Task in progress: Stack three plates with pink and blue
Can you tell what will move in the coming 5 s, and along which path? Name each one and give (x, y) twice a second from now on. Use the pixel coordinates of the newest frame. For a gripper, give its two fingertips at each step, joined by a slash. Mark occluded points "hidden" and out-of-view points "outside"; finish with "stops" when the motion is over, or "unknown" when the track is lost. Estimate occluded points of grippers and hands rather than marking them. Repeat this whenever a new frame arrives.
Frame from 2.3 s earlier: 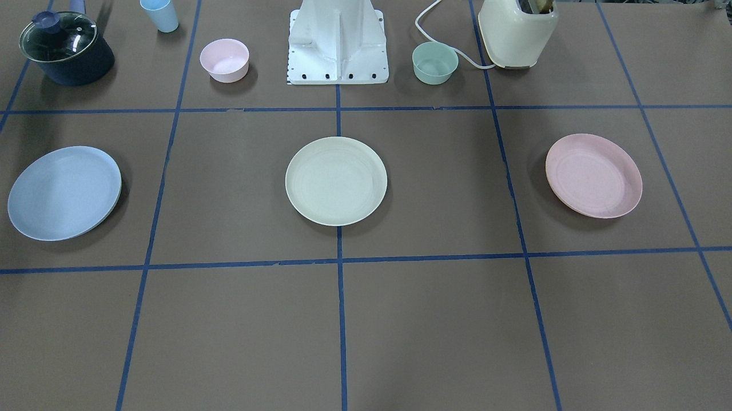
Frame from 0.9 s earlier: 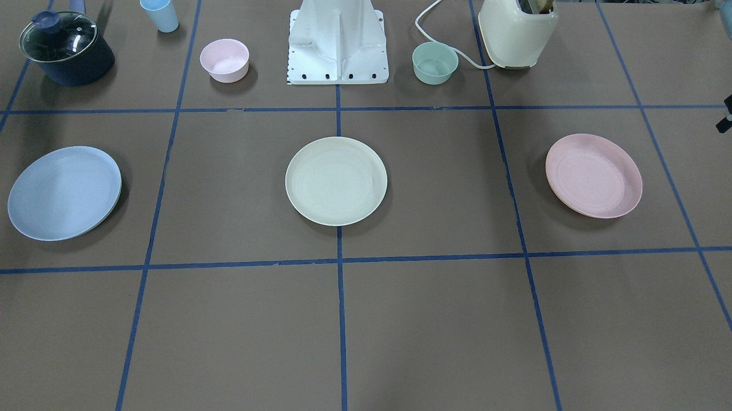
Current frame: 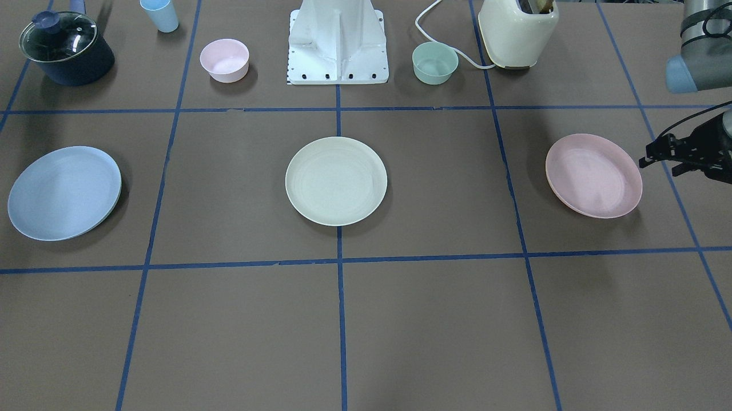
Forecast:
pink plate: (594, 176) (594, 176) (584, 174) (548, 166) (512, 159) (459, 154) (379, 155) (345, 166) (336, 179) stops
robot's left gripper: (672, 172)/(641, 164) (655, 180)/(628, 172) (644, 182)/(631, 178) (633, 184)/(632, 183) (593, 169)/(592, 169) (496, 158)/(495, 158) (417, 158)/(416, 157) (391, 161)/(389, 160) (395, 162)/(370, 156) (412, 162)/(376, 152) (415, 165)/(379, 155)
robot's right gripper: outside outside outside outside outside outside outside outside outside (18, 171)/outside (25, 186)/outside

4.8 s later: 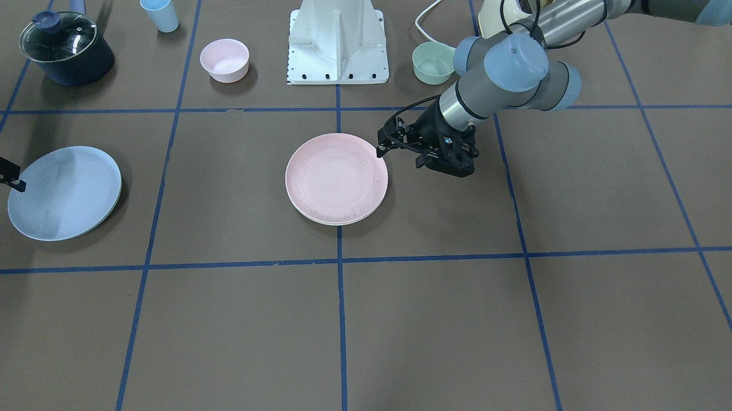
blue plate: (64, 193) (64, 193) (64, 193) (118, 191) (196, 189) (270, 187) (302, 179) (335, 172) stops
robot's left gripper: (414, 164)/(379, 154) (415, 165)/(380, 155) (416, 165)/(380, 155) (418, 167)/(382, 157) (430, 171)/(394, 162) (440, 172)/(404, 162) (441, 172)/(405, 163) (441, 172)/(405, 163) (441, 172)/(405, 163) (449, 173)/(413, 164) (529, 167)/(493, 154)
robot's right gripper: (21, 182)/outside (30, 187)/outside (30, 190)/(3, 195) (26, 191)/(23, 192) (85, 184)/(83, 185) (226, 172)/(225, 172) (292, 154)/(291, 154) (296, 154)/(295, 154) (291, 158)/(284, 157) (264, 155)/(236, 151) (153, 171)/(116, 167)

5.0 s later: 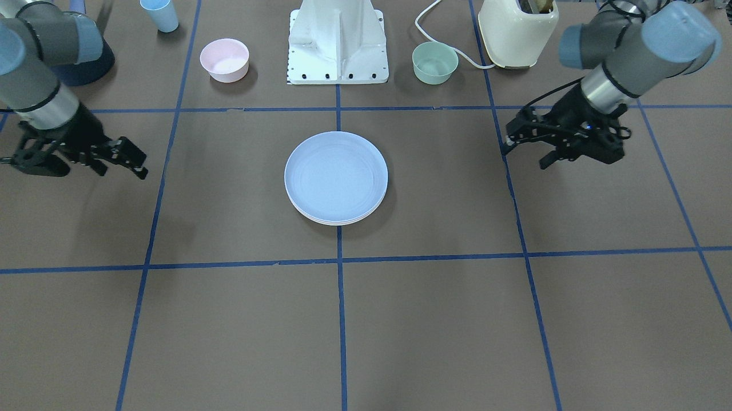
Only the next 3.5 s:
robot's left gripper: (539, 167)/(504, 153) (659, 167)/(617, 150) outside/(706, 154) outside/(720, 161) outside outside outside outside
robot's right gripper: (140, 171)/(103, 168) (0, 168)/outside outside outside outside outside outside outside

